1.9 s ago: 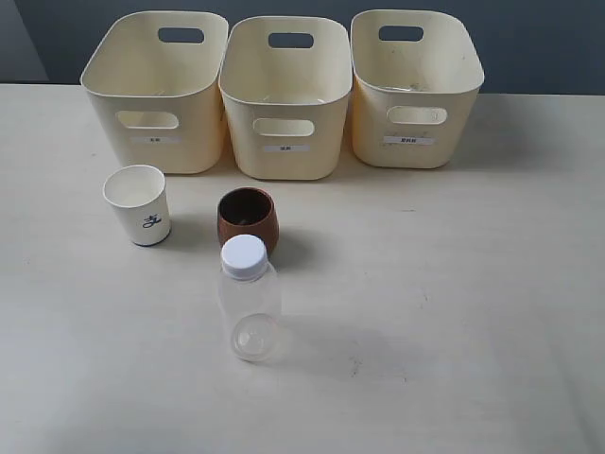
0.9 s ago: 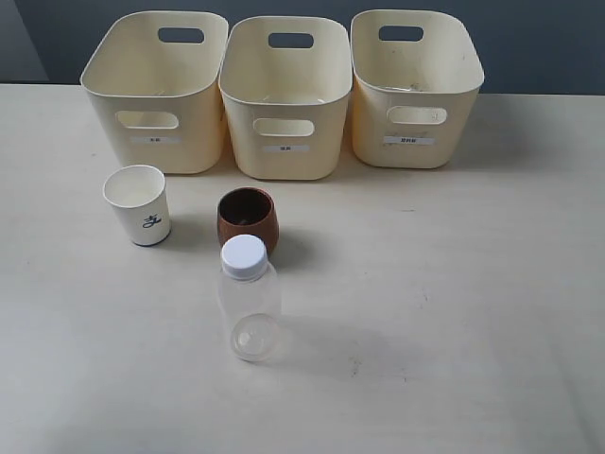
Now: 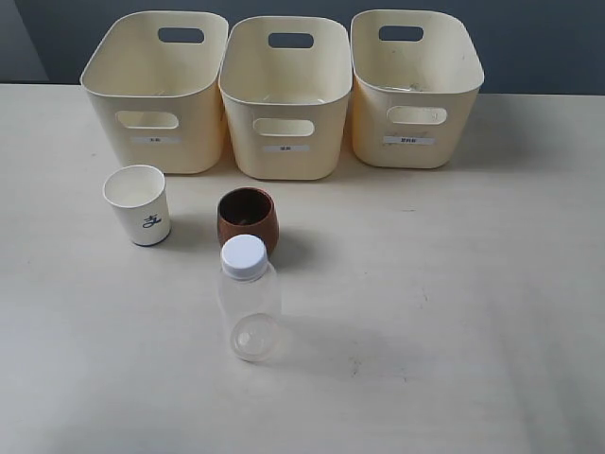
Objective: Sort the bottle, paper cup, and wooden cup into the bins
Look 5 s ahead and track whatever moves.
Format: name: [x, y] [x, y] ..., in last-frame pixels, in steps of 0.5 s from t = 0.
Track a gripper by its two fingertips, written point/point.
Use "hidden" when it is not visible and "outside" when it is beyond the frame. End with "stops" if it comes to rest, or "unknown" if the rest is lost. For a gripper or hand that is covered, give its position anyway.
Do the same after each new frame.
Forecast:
black robot gripper: outside outside outside outside outside outside outside [230, 240]/[275, 204] [216, 258]/[268, 222] [209, 272]/[266, 237] [212, 270]/[262, 244]

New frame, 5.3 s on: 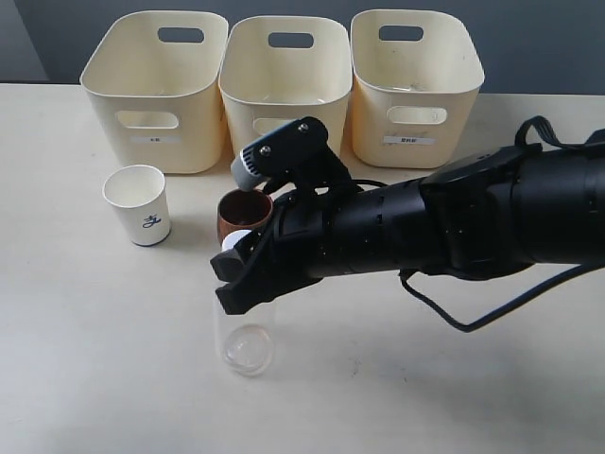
clear plastic bottle with white cap: [245, 304] [255, 272] [265, 240] [298, 189] [375, 114] [453, 47] [471, 17] [433, 36] [407, 60] [414, 95] [414, 95]
black robot gripper: [214, 265]/[257, 246] [226, 239]/[270, 219] [238, 212]/[283, 192] [275, 162]/[321, 143] [354, 82]/[403, 68] [408, 40]/[459, 28] outside outside [378, 26]/[429, 16] [354, 39]/[408, 34] [270, 87]/[304, 105]

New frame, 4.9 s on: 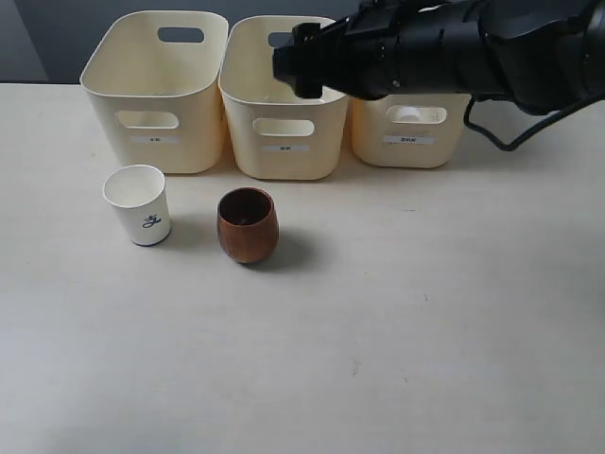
brown wooden cup: [248, 225] [248, 225] [248, 225] [248, 225] [248, 225] [248, 225] [248, 225] [248, 225] [228, 224] [212, 204] [147, 78]
black robot gripper: [279, 72]/[308, 93] [251, 148]/[291, 157] [250, 201]/[285, 204] [255, 211]/[285, 213] [259, 209]/[288, 213] [262, 211]/[288, 216] [261, 214]/[282, 219] [258, 217]/[272, 221] [244, 213]/[257, 219] [230, 190]/[244, 196] [171, 70]/[186, 77]

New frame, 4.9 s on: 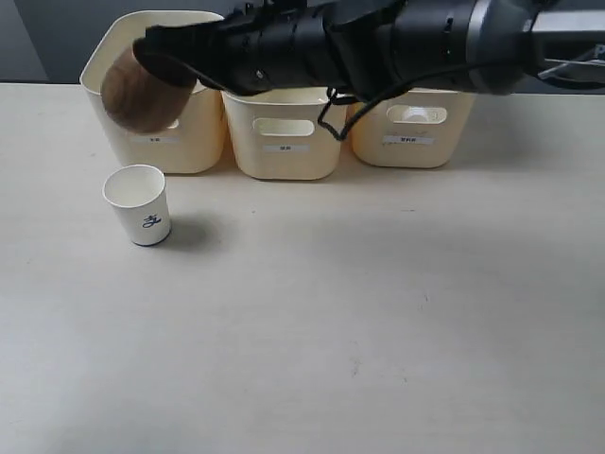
brown wooden cup: [148, 87] [141, 42] [164, 49] [196, 69] hidden hidden [202, 73] stops
white paper cup with blue logo: [139, 204] [139, 204] [139, 204] [139, 204] [139, 204] [139, 204] [139, 204] [137, 204] [112, 213] [127, 262] [133, 289]
black robot gripper: [174, 78]/[189, 85] [161, 38]/[175, 46] [138, 50]/[163, 57] [113, 75]/[152, 80] [128, 155]/[166, 152] [136, 165]/[175, 164] [135, 203]/[173, 202] [134, 201]/[171, 201] [145, 199]/[153, 200] [164, 212]/[171, 211] [173, 237]/[185, 235]

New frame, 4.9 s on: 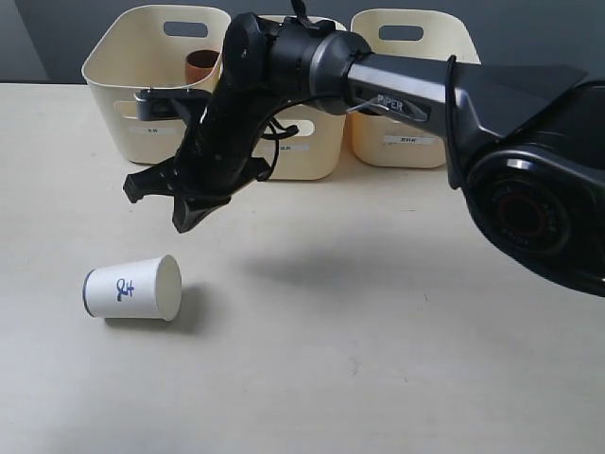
white paper cup with blue logo: [133, 288] [133, 289] [137, 263] [126, 254] [129, 248] [131, 242] [134, 236] [130, 229] [126, 224] [125, 219] [127, 197]
black robot gripper: [178, 232]/[184, 231] [155, 260]/[188, 254] [144, 279]/[177, 274] [122, 264]/[154, 258] [121, 257]/[153, 252] [121, 251]/[153, 245] [120, 244]/[152, 238] [117, 237]/[149, 232] [114, 230]/[147, 226] [114, 224]/[147, 221] [116, 205]/[147, 200]

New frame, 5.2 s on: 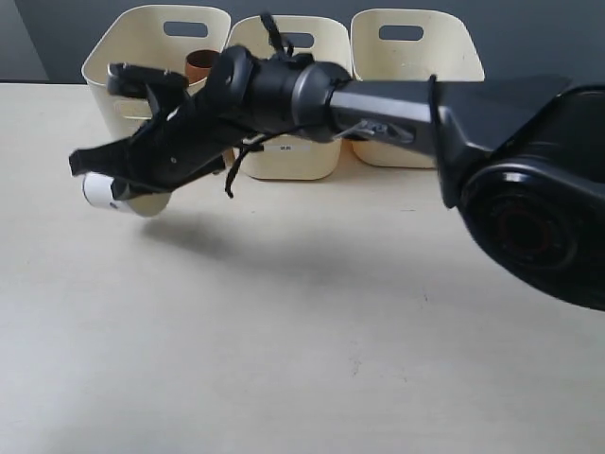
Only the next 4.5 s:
white paper cup with blue logo: [128, 189] [218, 36] [294, 15] [290, 35] [289, 63] [289, 110] [289, 118] [288, 125] stops
black robot gripper: [116, 199]/[147, 193] outside outside [270, 44]/[302, 39] [265, 51]/[307, 47] [253, 54]/[317, 53] outside outside outside outside

